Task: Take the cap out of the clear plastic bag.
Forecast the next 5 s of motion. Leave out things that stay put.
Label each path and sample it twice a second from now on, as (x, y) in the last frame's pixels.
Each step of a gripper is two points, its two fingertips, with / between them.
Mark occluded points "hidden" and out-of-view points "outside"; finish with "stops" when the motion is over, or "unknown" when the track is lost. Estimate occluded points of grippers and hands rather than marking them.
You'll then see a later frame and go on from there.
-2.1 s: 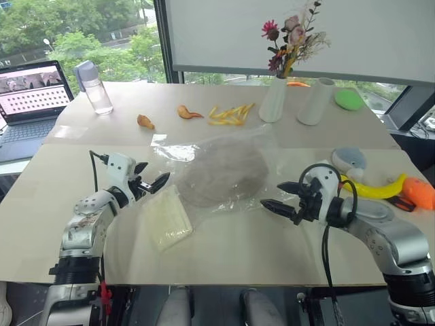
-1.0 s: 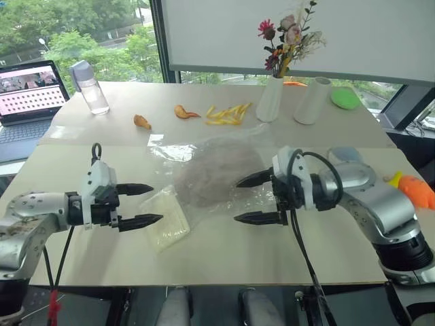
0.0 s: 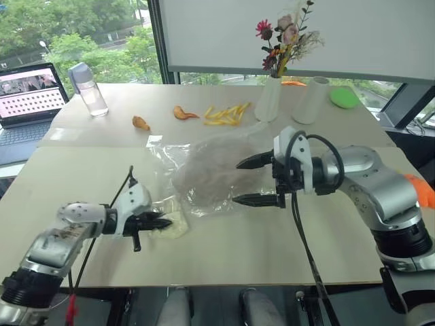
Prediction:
beige cap: (218, 173) (217, 170) (220, 170) (219, 170) (217, 170) (217, 170) (211, 161) (202, 158) (203, 159) (209, 160) (221, 159)
clear plastic bag: (216, 174) (216, 173) (219, 173) (218, 173) (216, 174) (216, 174) (209, 164) (199, 160) (199, 161) (206, 162) (215, 160)
pale yellow plastic packet: (165, 219) (73, 124) (42, 171) (37, 179) (35, 181) (35, 181) (31, 182) (25, 190) (26, 191) (33, 185) (31, 184)
left gripper: (167, 214)/(173, 222) (71, 120)/(75, 122) (42, 164)/(47, 168) (95, 131)/(121, 136) (156, 155)/(172, 179) (177, 158)/(189, 183) (176, 155)/(189, 180) (175, 154)/(190, 180) (171, 157)/(187, 181) (153, 167)/(170, 187) (153, 165)/(170, 185)
right gripper: (236, 166)/(232, 199) (231, 163)/(226, 196) (224, 162)/(218, 194) (226, 169)/(218, 198) (226, 184)/(211, 206) (238, 194)/(237, 226) (229, 169)/(227, 197) (216, 165)/(215, 187) (213, 179)/(214, 182) (228, 183)/(228, 186) (253, 171)/(255, 174)

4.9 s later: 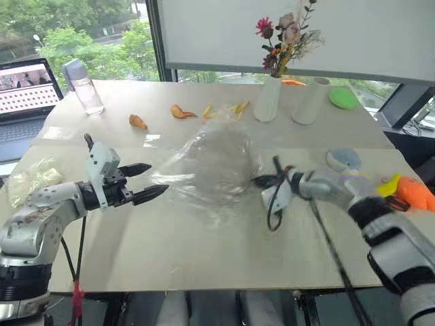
beige cap: (220, 163) (228, 145) (223, 148) (225, 148) (228, 147) (230, 147) (230, 146) (230, 146) stops
clear plastic bag: (213, 165) (226, 140) (224, 141) (226, 141) (227, 140) (229, 140) (229, 140) (230, 139) stops
pale yellow plastic packet: (33, 183) (22, 187) (22, 187) (25, 186) (28, 184) stops
left gripper: (152, 166)/(169, 185) (158, 164)/(175, 184) (161, 166)/(177, 187) (168, 171)/(184, 191) (175, 177)/(192, 195) (185, 183)/(203, 200) (192, 174)/(212, 188) (199, 165)/(221, 177) (220, 166)/(224, 169) (215, 155)/(218, 158) (222, 156)/(224, 159)
right gripper: (252, 179)/(254, 182) (258, 137)/(260, 141) (314, 124)/(309, 147) (279, 131)/(275, 150) (244, 138)/(241, 153) (211, 143)/(209, 147) (214, 135)/(214, 139) (218, 127)/(218, 130) (218, 117)/(218, 120) (223, 110)/(223, 113) (222, 110)/(222, 113)

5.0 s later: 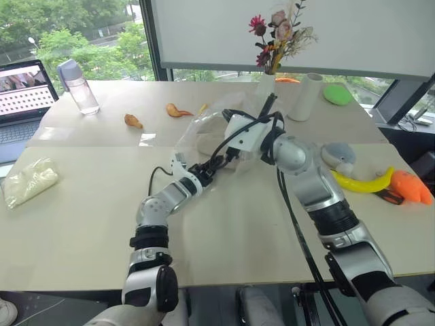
beige cap: (228, 143) (214, 144) (213, 143) (203, 124) (195, 112) (190, 154) (186, 188) (189, 188) (196, 185) (210, 172) (211, 170)
clear plastic bag: (228, 137) (221, 132) (221, 129) (222, 120) (220, 123) (214, 128) (209, 132) (212, 132) (216, 128) (215, 122) (207, 123)
pale yellow plastic packet: (30, 183) (30, 183) (30, 183) (31, 182) hidden hidden (29, 181) (32, 180) (39, 177) (40, 177) (30, 183)
left gripper: (222, 156)/(224, 159) (195, 159)/(197, 161) (196, 159)/(198, 162) (174, 124)/(176, 128) (149, 79)/(152, 83) (130, 105)/(133, 108) (101, 149)/(104, 151) (132, 180)/(134, 182) (164, 194)/(166, 196) (187, 185)/(189, 187) (191, 183)/(192, 186)
right gripper: (222, 110)/(222, 113) (222, 112)/(222, 115) (215, 122)/(215, 125) (217, 122)/(217, 125) (215, 123)/(215, 126) (211, 126)/(211, 129) (208, 129)/(208, 132) (208, 129)/(208, 132) (208, 129)/(208, 131) (208, 126)/(208, 129) (211, 126)/(211, 129)

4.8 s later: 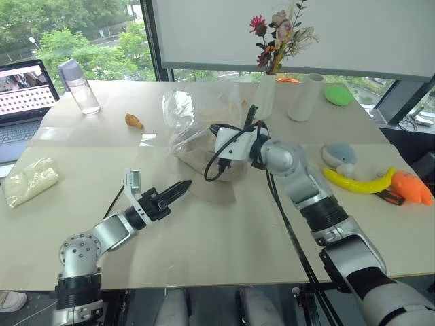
beige cap: (211, 168) (209, 173) (211, 173) (122, 3) (137, 68) (153, 132) (155, 162) (152, 182) (149, 200) (150, 205) (151, 204)
clear plastic bag: (207, 122) (206, 125) (220, 122) (217, 126) (219, 121) (221, 115) (221, 123) (219, 131) (218, 132) (221, 132) (224, 132)
left gripper: (190, 180)/(192, 182) (192, 188)/(193, 191) (171, 188)/(173, 192) (86, 5)/(90, 5) (120, 74)/(124, 75) (155, 144)/(158, 145) (173, 181)/(180, 186) (169, 218)/(182, 227) (123, 206)/(135, 226) (66, 172)/(92, 180) (43, 177)/(80, 170)
right gripper: (209, 126)/(209, 128) (213, 127)/(213, 130) (221, 118)/(221, 121) (217, 120)/(217, 122) (217, 124)/(217, 126) (217, 128)/(217, 130) (216, 137)/(213, 149) (218, 167)/(218, 193) (247, 170)/(245, 197) (296, 143)/(279, 154) (318, 146)/(295, 147)

